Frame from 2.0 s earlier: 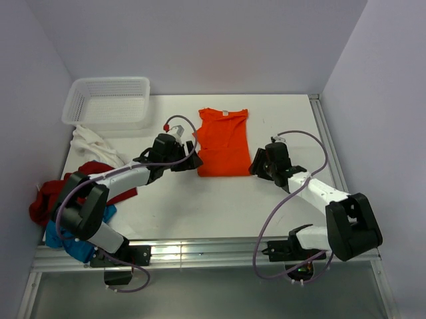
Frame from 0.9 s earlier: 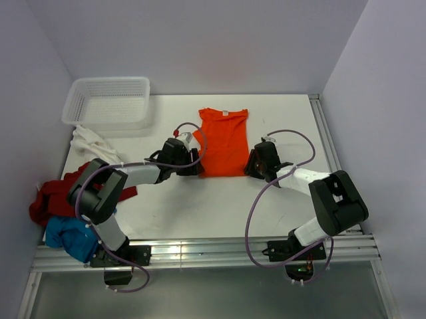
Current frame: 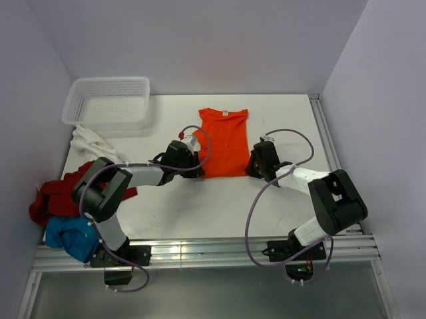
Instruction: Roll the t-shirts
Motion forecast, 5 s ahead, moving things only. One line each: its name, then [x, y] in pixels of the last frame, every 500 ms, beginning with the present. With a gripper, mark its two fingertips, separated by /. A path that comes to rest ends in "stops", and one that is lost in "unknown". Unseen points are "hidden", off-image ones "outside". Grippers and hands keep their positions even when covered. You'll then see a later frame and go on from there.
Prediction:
orange t-shirt: [224, 144] [223, 147] [224, 158] [226, 156] [227, 154] [227, 152] [227, 150] [226, 148] stops
robot's left gripper: [201, 173]/[204, 173] [201, 176]/[201, 176] [199, 184]/[199, 184] [203, 180]/[203, 180] [204, 171]/[204, 171] [205, 162]/[205, 162] [205, 155]/[205, 155] [198, 147]/[205, 140] [197, 131]/[203, 126] [220, 150]/[222, 149] [216, 147]/[217, 146]
robot's right gripper: [246, 170]/[248, 171] [247, 172]/[247, 172] [251, 183]/[251, 183] [254, 181]/[254, 181] [255, 169]/[255, 169] [253, 159]/[253, 159] [251, 154]/[251, 154] [246, 143]/[254, 148] [247, 136]/[247, 136] [234, 150]/[234, 150] [229, 145]/[229, 145]

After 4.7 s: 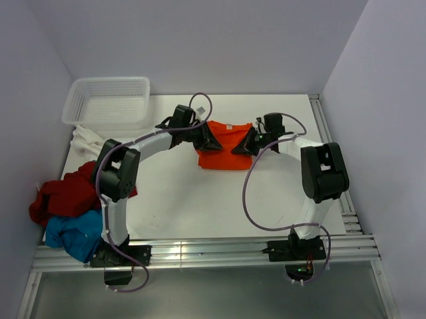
orange t-shirt: [226, 147] [226, 145] [226, 145] [226, 145] [226, 145] [226, 146] [226, 146] [226, 146] [226, 146] [224, 152] [219, 168]
robot's left gripper: [220, 149]/[222, 148] [208, 140]/[209, 139] [204, 136]/[206, 135] [211, 141]/[213, 140] [208, 152]/[209, 151] [217, 147]/[219, 145] [212, 162]/[213, 161] [205, 155]/[211, 152] [191, 164]/[204, 155] [182, 169]/[195, 161] [177, 182]/[190, 173]
robot's right gripper: [232, 151]/[232, 151] [227, 142]/[227, 142] [230, 136]/[231, 138] [233, 147]/[233, 147] [234, 152]/[234, 152] [235, 156]/[235, 156] [235, 164]/[235, 164] [237, 152]/[242, 156] [243, 152]/[254, 159] [244, 167]/[244, 167] [218, 196]/[228, 202]

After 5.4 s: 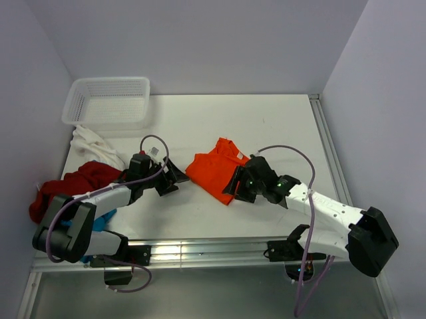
orange t-shirt: [218, 171] [219, 171] [221, 170] [224, 171] [228, 172] [234, 174] [232, 173] [230, 174] stops
robot's left gripper: [178, 187]/[189, 178] [185, 184]/[194, 174] [195, 175]/[198, 171] [199, 169]/[199, 169] [202, 172]/[203, 171] [204, 172]/[204, 172] [202, 174]/[203, 173] [199, 176]/[202, 172] [181, 165]/[190, 156] [181, 166]/[190, 159] [198, 175]/[208, 169]
robot's right gripper: [223, 192]/[234, 197] [232, 189]/[243, 193] [234, 187]/[246, 189] [218, 182]/[235, 177] [201, 185]/[218, 175] [205, 192]/[221, 181] [212, 184]/[224, 176] [216, 180]/[216, 180] [211, 182]/[212, 182] stops

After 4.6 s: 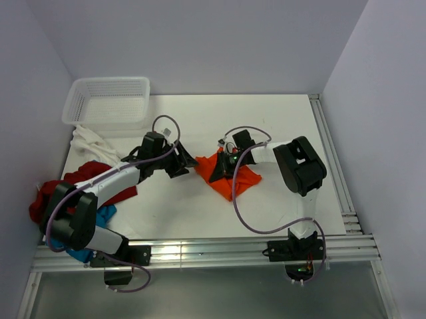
robot's left gripper: [189, 171]/[198, 164] [200, 174]/[209, 168] [204, 169]/[212, 163] [188, 174]/[202, 164] [201, 174]/[212, 164] [204, 173]/[212, 161] [205, 171]/[212, 162] [206, 170]/[209, 166] stops
robot's right gripper: [210, 182]/[211, 182] [213, 184]/[213, 184] [215, 183]/[215, 184] [215, 183]/[215, 184] [215, 184]/[216, 185] [215, 183]/[216, 184] [215, 183]/[216, 184] [215, 183]/[216, 184] [216, 181]/[220, 185] [224, 190]/[228, 192] [228, 193]/[233, 195]

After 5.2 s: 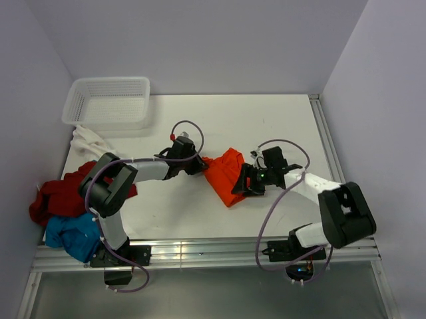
orange t-shirt: [230, 177] [229, 177] [227, 180] [227, 185] [229, 187] stops
robot's left gripper: [206, 167]/[207, 166] [203, 167]/[204, 166] [202, 170]/[204, 169] [204, 174]/[205, 173] [204, 175]/[206, 174] [204, 175]/[206, 174] [197, 178]/[207, 170] [190, 172]/[204, 161] [196, 180]/[209, 171] [199, 176]/[211, 169] [208, 175]/[210, 173]
robot's right gripper: [232, 192]/[242, 195] [224, 181]/[239, 179] [206, 188]/[223, 178] [204, 193]/[220, 181] [208, 194]/[222, 185] [217, 190]/[220, 188] [219, 193]/[224, 191] [218, 191]/[222, 190] [216, 192]/[218, 193] [219, 194]/[220, 195] [220, 194]/[221, 195]

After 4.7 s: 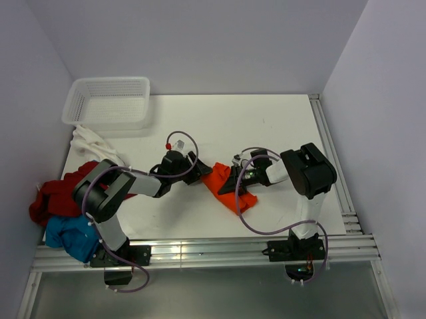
orange t-shirt: [229, 188] [230, 188] [230, 188] [229, 189] [228, 190] [228, 190] [228, 190] [228, 191] [228, 193] [228, 196] [228, 198]
robot's left gripper: [204, 175]/[212, 170] [209, 174]/[211, 173] [207, 174]/[210, 173] [207, 174]/[209, 173] [207, 174]/[209, 173] [206, 174]/[208, 173] [205, 175]/[208, 174] [206, 175]/[208, 174] [207, 177]/[210, 176] stops
robot's right gripper: [219, 193]/[221, 195] [220, 193]/[222, 195] [224, 187]/[235, 191] [234, 191]/[246, 193] [237, 203]/[238, 204] [237, 202]/[249, 207] [238, 197]/[256, 202] [229, 195]/[249, 195] [225, 203]/[242, 198] [232, 204]/[235, 204] [223, 210]/[243, 208]

